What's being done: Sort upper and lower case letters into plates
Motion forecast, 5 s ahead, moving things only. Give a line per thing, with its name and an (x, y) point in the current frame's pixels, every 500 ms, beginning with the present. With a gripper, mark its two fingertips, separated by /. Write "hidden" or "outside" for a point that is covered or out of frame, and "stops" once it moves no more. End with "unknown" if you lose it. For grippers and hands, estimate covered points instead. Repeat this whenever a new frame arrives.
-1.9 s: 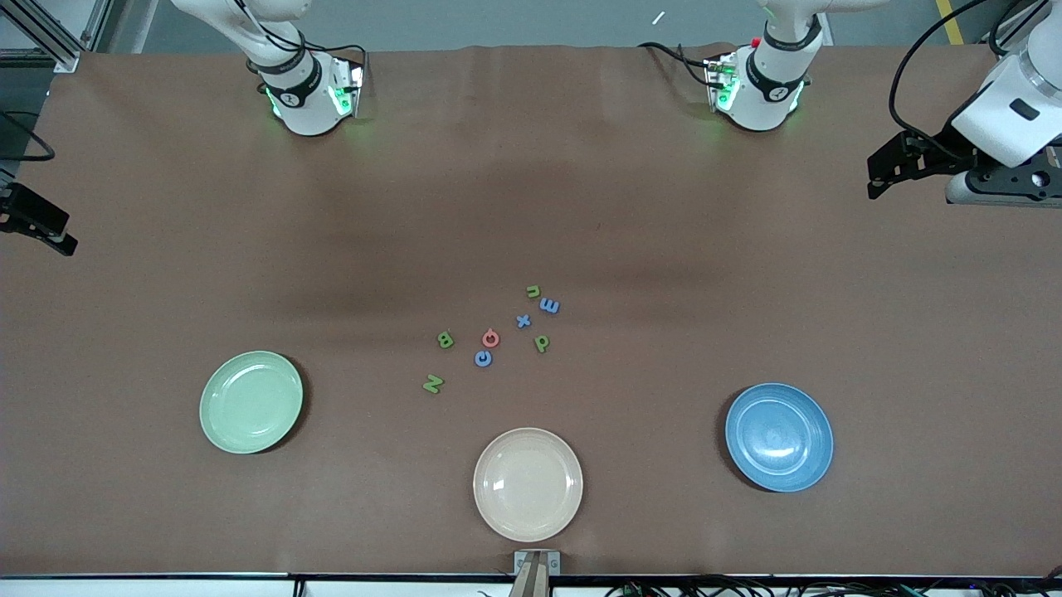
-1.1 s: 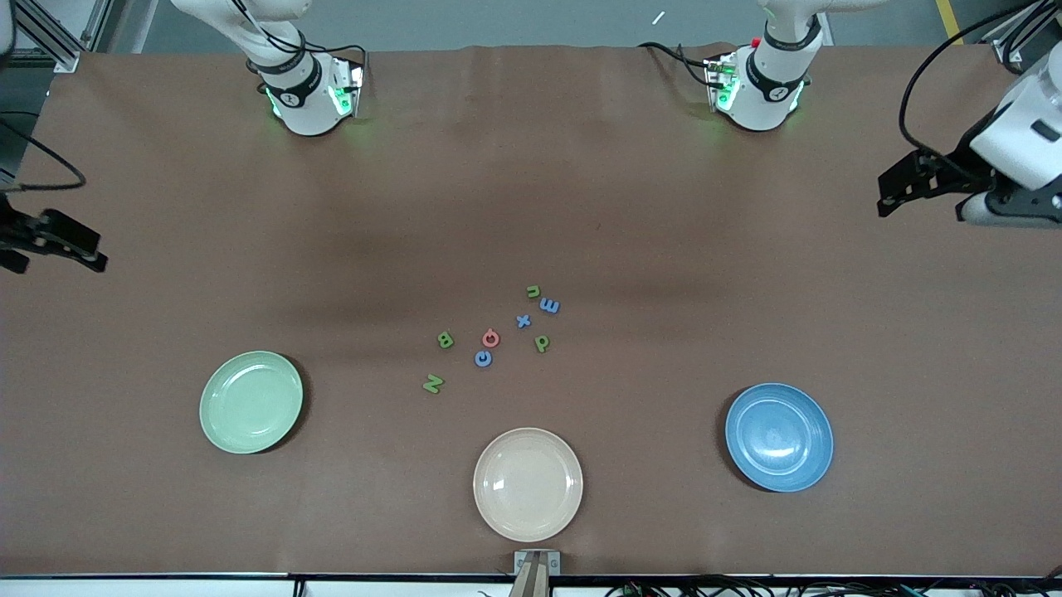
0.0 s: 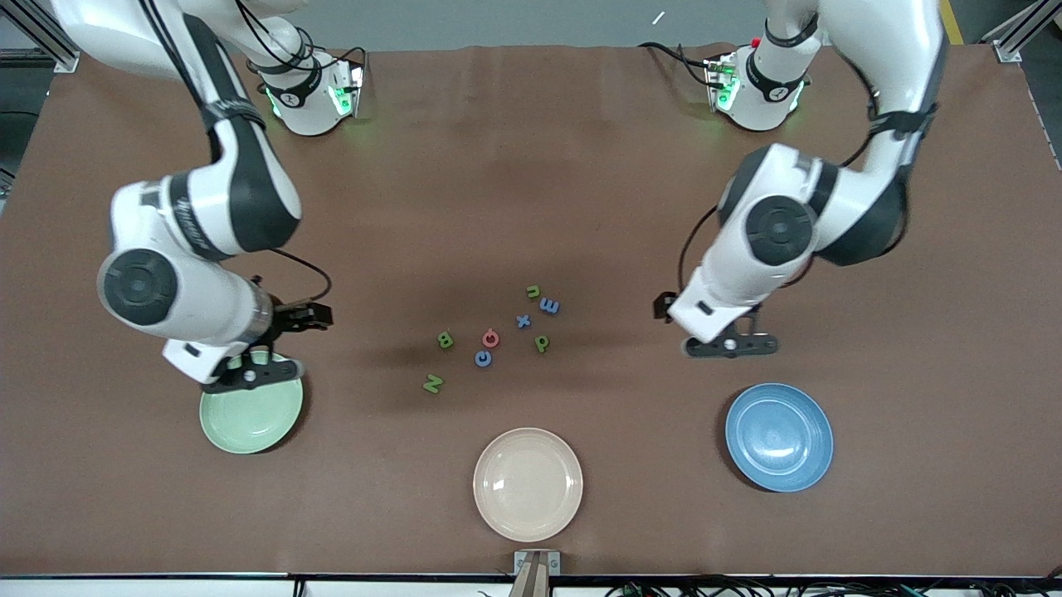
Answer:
green letter p: (541, 343) hidden hidden hidden hidden hidden hidden hidden hidden (750, 413) (750, 413)
robot's left gripper: (663, 319)/(716, 317) (577, 334)/(614, 325) (539, 350)/(565, 338) (531, 347)/(554, 337) (536, 346)/(552, 338) (563, 353)/(574, 347) (673, 394)/(684, 387) (752, 412)/(764, 406) (749, 422)/(783, 406) (646, 386)/(688, 366) (557, 342)/(587, 324)
robot's right gripper: (270, 335)/(324, 325) (375, 341)/(422, 335) (422, 325)/(465, 323) (428, 331)/(467, 329) (438, 334)/(459, 333) (441, 339)/(445, 339) (423, 346)/(447, 349) (430, 346)/(456, 353) (443, 341)/(469, 348) (441, 344)/(465, 351) (445, 348)/(458, 352)

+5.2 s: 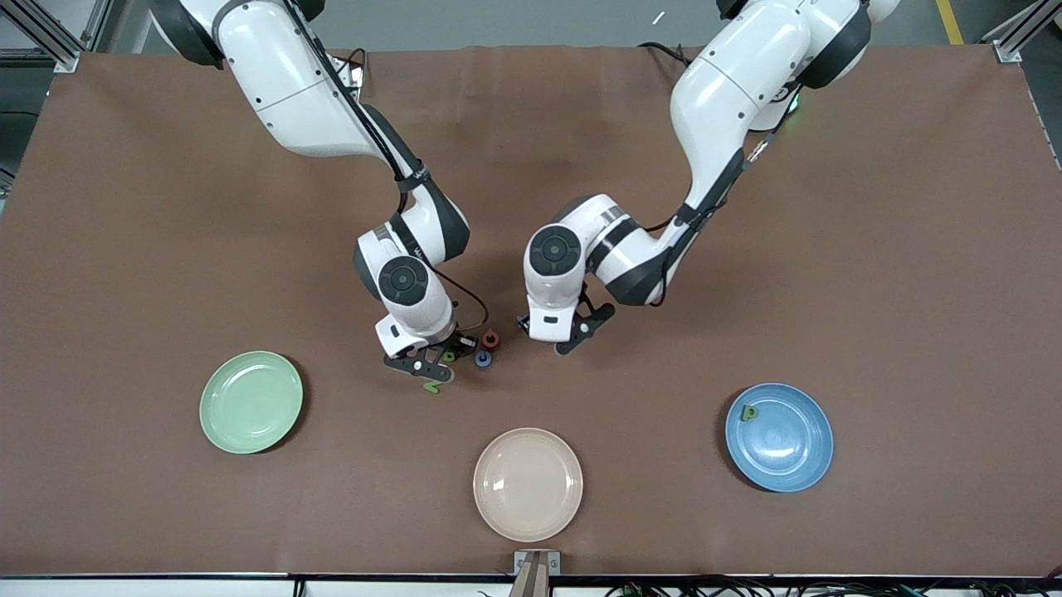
green letter B: (448, 355) (370, 393) (272, 406) (272, 406) hidden (272, 406) (272, 406) (272, 406) hidden hidden (272, 406)
green letter N: (433, 383) (433, 383) (433, 383) (433, 383) (433, 383) hidden hidden (430, 385) hidden hidden (254, 406)
robot's left gripper: (541, 327)/(565, 307) (548, 315)/(563, 290) (549, 314)/(558, 295) (552, 316)/(558, 306) (631, 363)/(640, 353) (748, 395)/(760, 388) (782, 411)/(797, 402) (697, 388)/(738, 366) (578, 329)/(614, 313) (523, 287)/(550, 277) (525, 295)/(550, 286)
robot's right gripper: (445, 349)/(457, 353) (361, 387)/(375, 388) (264, 402)/(278, 401) (264, 403)/(298, 400) (357, 395)/(390, 404) (409, 388)/(439, 399) (415, 384)/(444, 394) (422, 381)/(441, 388) (416, 382)/(431, 387) (301, 410)/(318, 410) (232, 409)/(258, 404)

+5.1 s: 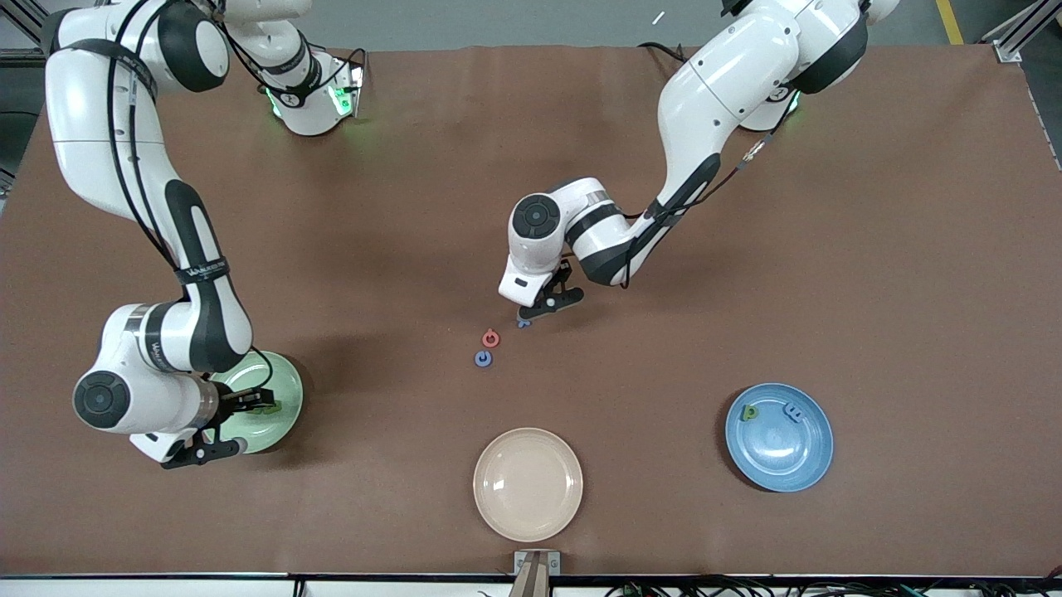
blue letter G: (483, 358) (483, 358) (483, 358) hidden hidden hidden hidden hidden hidden (261, 396) hidden
robot's left gripper: (523, 295)/(549, 286) (534, 300)/(545, 296) (607, 344)/(619, 338) (748, 397)/(762, 393) (788, 425)/(803, 422) (730, 419)/(776, 408) (591, 355)/(632, 339) (539, 322)/(570, 314) (512, 323)/(542, 316) (514, 325)/(537, 320) (520, 326)/(532, 322)
robot's right gripper: (233, 410)/(268, 403) (318, 395)/(361, 398) (413, 367)/(453, 380) (460, 354)/(500, 365) (460, 355)/(496, 364) (470, 356)/(494, 361) (472, 359)/(487, 363) (397, 385)/(413, 386) (278, 401)/(295, 398) (238, 393)/(271, 382) (302, 387)/(341, 381)

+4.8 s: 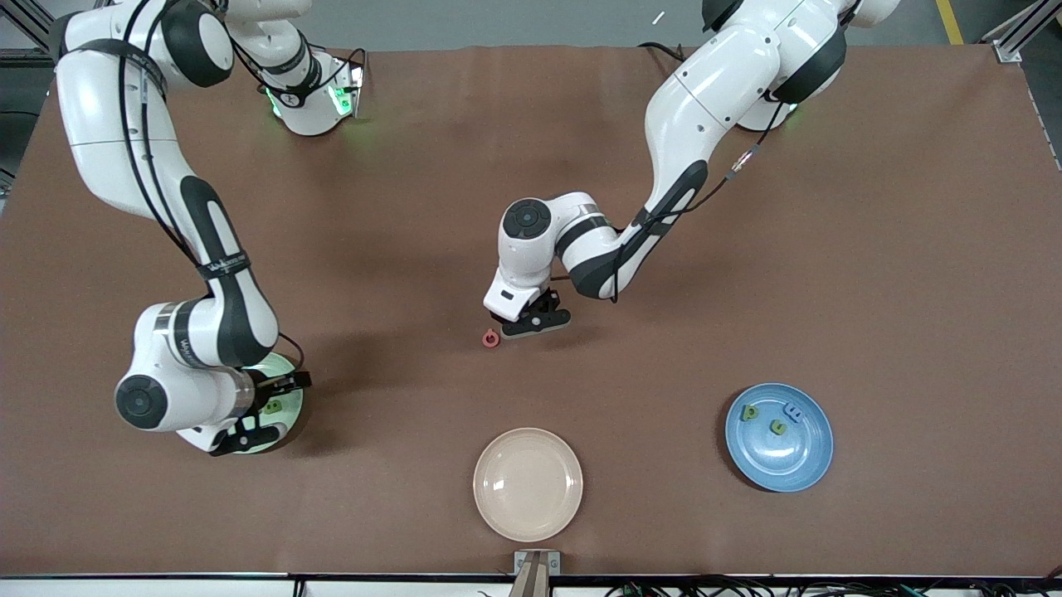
red letter Q: (491, 338) (491, 338) (491, 338) (491, 338) hidden hidden hidden hidden (249, 406) stops
robot's left gripper: (518, 325)/(530, 322) (542, 340)/(555, 335) (625, 395)/(638, 388) (720, 421)/(734, 415) (757, 431)/(772, 428) (761, 434)/(777, 429) (727, 423)/(771, 412) (741, 396)/(793, 382) (789, 365)/(849, 357) (797, 344)/(858, 339) (823, 351)/(887, 344)
robot's right gripper: (267, 392)/(305, 382) (362, 369)/(402, 369) (430, 344)/(469, 352) (470, 329)/(507, 340) (478, 331)/(508, 341) (486, 334)/(502, 339) (423, 357)/(439, 361) (270, 397)/(287, 394) (203, 409)/(241, 399) (150, 417)/(206, 404) (85, 336)/(151, 334)

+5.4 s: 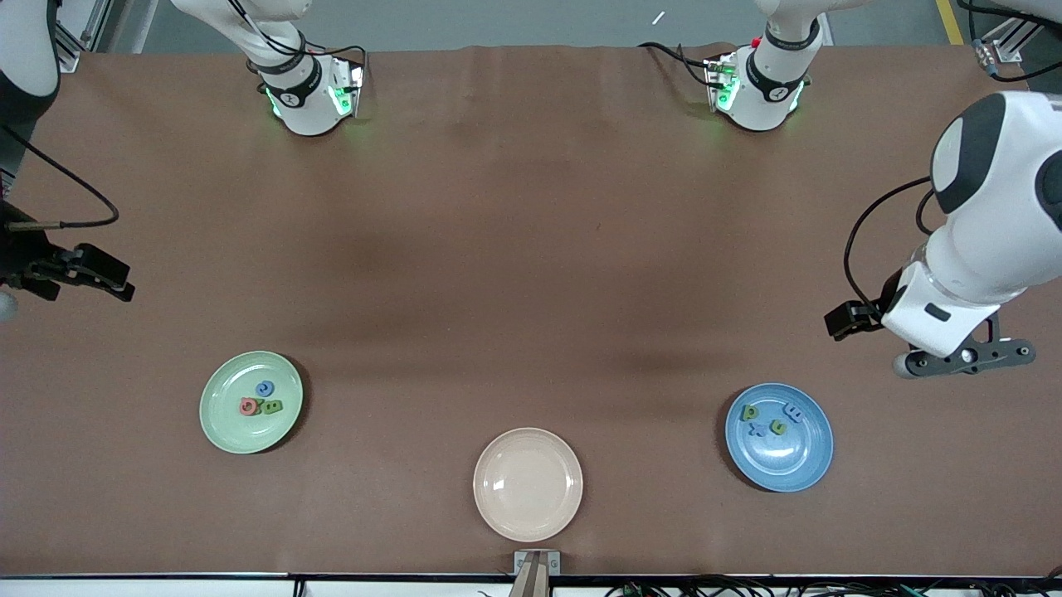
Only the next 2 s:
robot's left gripper: (837, 337)/(903, 328) (857, 304)/(929, 294) (871, 266)/(947, 260) (858, 230)/(930, 225) (869, 208)/(941, 203)
robot's right gripper: (62, 295)/(130, 296) (57, 274)/(126, 272) (40, 264)/(113, 262) (51, 252)/(122, 248) (51, 251)/(122, 248)

